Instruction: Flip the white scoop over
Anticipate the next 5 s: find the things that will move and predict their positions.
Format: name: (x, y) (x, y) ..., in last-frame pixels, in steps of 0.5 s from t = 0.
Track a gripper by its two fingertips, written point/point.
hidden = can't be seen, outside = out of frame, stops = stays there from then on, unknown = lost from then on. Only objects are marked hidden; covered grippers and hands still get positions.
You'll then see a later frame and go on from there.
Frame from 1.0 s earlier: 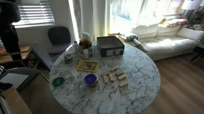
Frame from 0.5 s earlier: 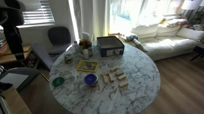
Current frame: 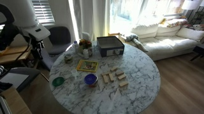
gripper: (41, 59)/(42, 49) (45, 61)/(47, 51) (50, 60)/(53, 51) (60, 66)/(64, 58) (70, 70)/(73, 62) (72, 71)/(75, 64) (72, 71)/(75, 64) (69, 70)/(73, 64) (70, 67)/(75, 60) (72, 72)/(78, 65) (68, 75)/(76, 69)

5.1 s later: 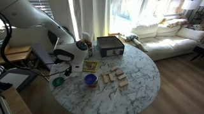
white plastic scoop: (72, 74) hidden (77, 74) (77, 74) (78, 74) (78, 73) (77, 74) (73, 74) stops
gripper: (68, 76)/(76, 69) (69, 77)/(75, 72) (72, 76)/(76, 72) (75, 75)/(79, 71) (77, 76)/(81, 72) (78, 76)/(81, 72) (75, 76)/(79, 72) (73, 78)/(77, 73) (71, 73)/(78, 67) (72, 70)/(80, 63) (69, 68)/(75, 61)

